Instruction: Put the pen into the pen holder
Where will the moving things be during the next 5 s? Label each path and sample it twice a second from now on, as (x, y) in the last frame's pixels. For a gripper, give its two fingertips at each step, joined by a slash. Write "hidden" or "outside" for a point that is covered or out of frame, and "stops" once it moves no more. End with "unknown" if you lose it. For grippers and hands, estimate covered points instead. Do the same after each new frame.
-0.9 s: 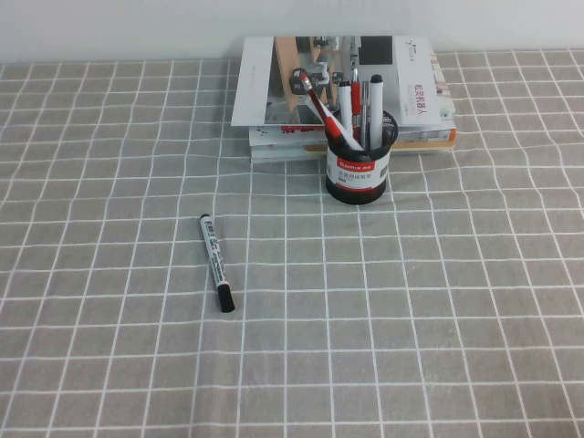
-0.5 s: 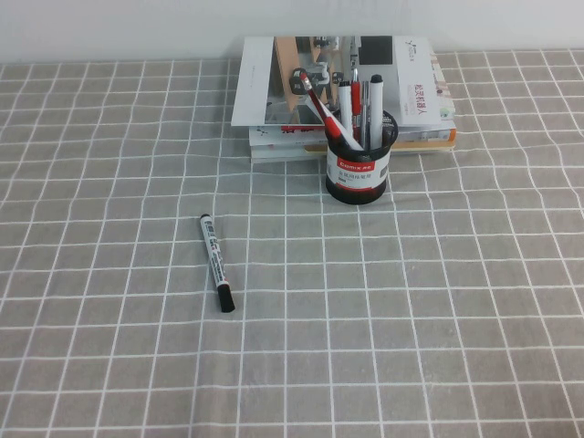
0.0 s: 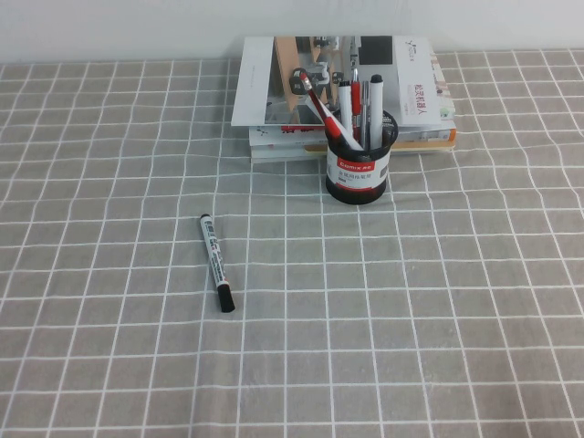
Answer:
white marker with black cap: (216, 263) (216, 263) (216, 263) (216, 263) (216, 263) (216, 263) (215, 262) (210, 260) (236, 225) (307, 141) (378, 57)
robot's right gripper: outside outside outside outside (462, 296)/(462, 295) (263, 258)/(275, 251) (205, 273)/(231, 257) (220, 278)/(227, 273) (211, 250)/(219, 246) (253, 255)/(262, 252) (363, 97)/(373, 94)

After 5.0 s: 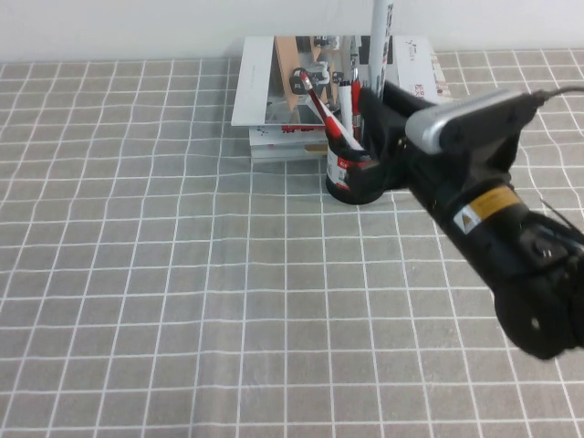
white marker with black cap: (378, 57) (362, 59) (351, 68) (347, 89) (344, 109) (342, 118) stops
robot's right gripper: (363, 97)/(373, 94) (373, 66)/(382, 65) (345, 95)/(359, 92) (354, 69)/(371, 67) (478, 45)/(478, 45) (552, 234)/(552, 233) outside outside outside outside outside

